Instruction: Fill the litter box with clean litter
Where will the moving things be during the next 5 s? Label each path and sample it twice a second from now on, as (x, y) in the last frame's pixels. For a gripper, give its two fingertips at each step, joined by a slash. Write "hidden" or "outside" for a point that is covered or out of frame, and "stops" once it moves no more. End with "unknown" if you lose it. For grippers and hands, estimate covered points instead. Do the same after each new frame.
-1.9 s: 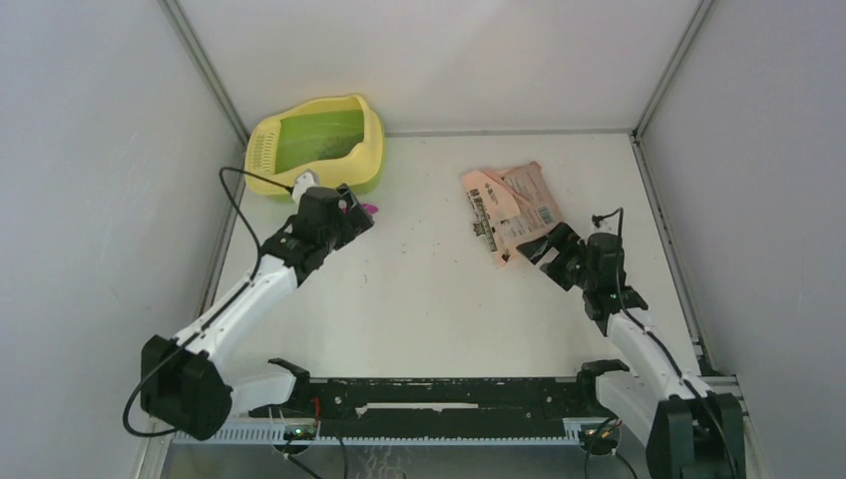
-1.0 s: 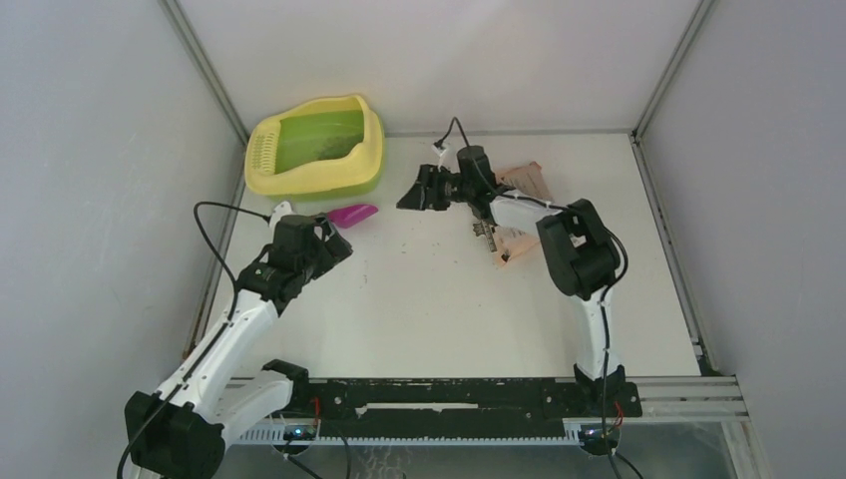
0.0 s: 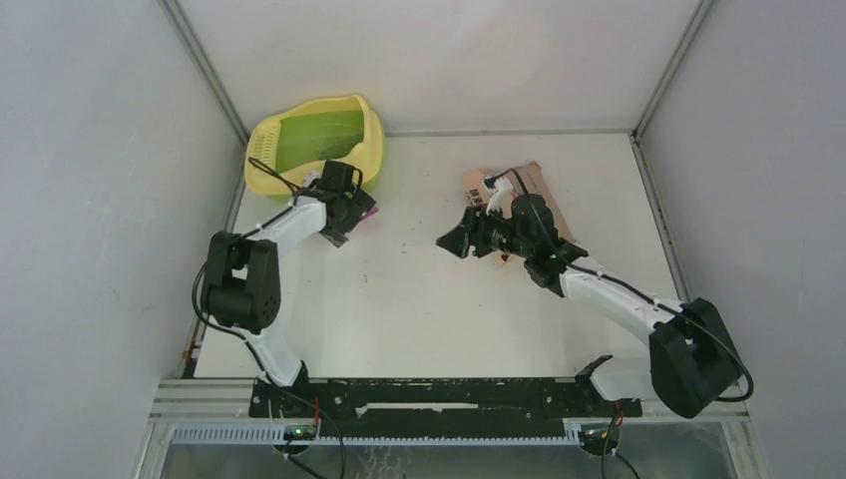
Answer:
magenta plastic scoop: (348, 216) (348, 216) (347, 216) (344, 216) hidden (333, 233) (332, 234) (333, 231) (333, 230) (341, 231) (391, 227)
robot's left gripper: (347, 236)/(369, 210) (359, 234)/(374, 204) (354, 237)/(365, 206) (353, 235)/(363, 205) (350, 242)/(358, 213) (339, 258)/(347, 227) (332, 253)/(339, 222) (330, 259)/(335, 229) (333, 249)/(336, 228) (338, 241)/(338, 241) (386, 248)/(386, 248)
robot's right gripper: (437, 241)/(452, 236) (449, 267)/(463, 262) (453, 272)/(467, 267) (455, 277)/(467, 272) (454, 279)/(467, 274) (449, 282)/(461, 277) (448, 283)/(459, 278) (446, 284)/(457, 280) (445, 284)/(457, 280) (446, 284)/(457, 280) (474, 261)/(485, 257)

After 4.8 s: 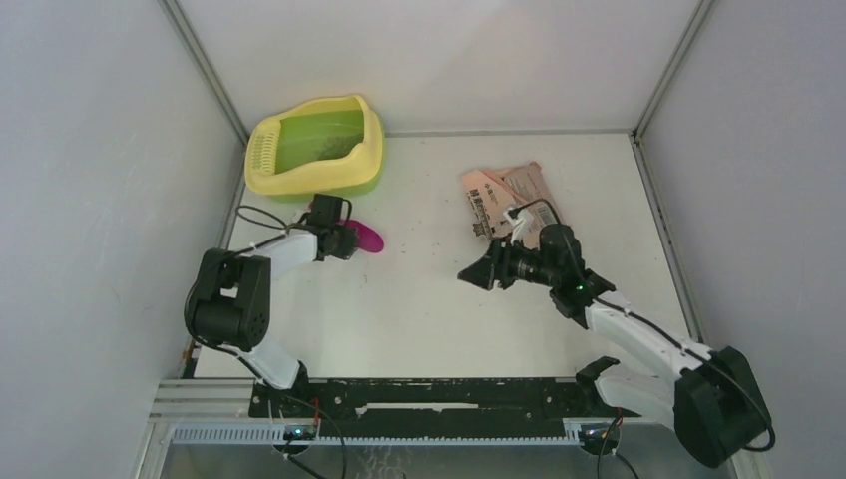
magenta plastic scoop: (358, 234) (467, 211) (464, 227) (428, 220) stops
robot's left gripper: (357, 244)/(357, 244) (464, 227)/(464, 227) (459, 241)/(459, 241) (422, 237)/(430, 233) (404, 236)/(426, 227) (349, 233)/(385, 225) (273, 244)/(308, 224) (266, 252)/(302, 237) (274, 243)/(308, 233) (268, 233)/(304, 224) (269, 244)/(305, 234)
robot's right gripper: (459, 273)/(470, 269) (519, 244)/(534, 246) (520, 252)/(535, 255) (516, 258)/(532, 262) (513, 257)/(535, 263) (475, 266)/(503, 261) (540, 216)/(572, 223) (576, 240)/(609, 252) (585, 244)/(617, 260) (565, 235)/(599, 244) (559, 228)/(594, 233)

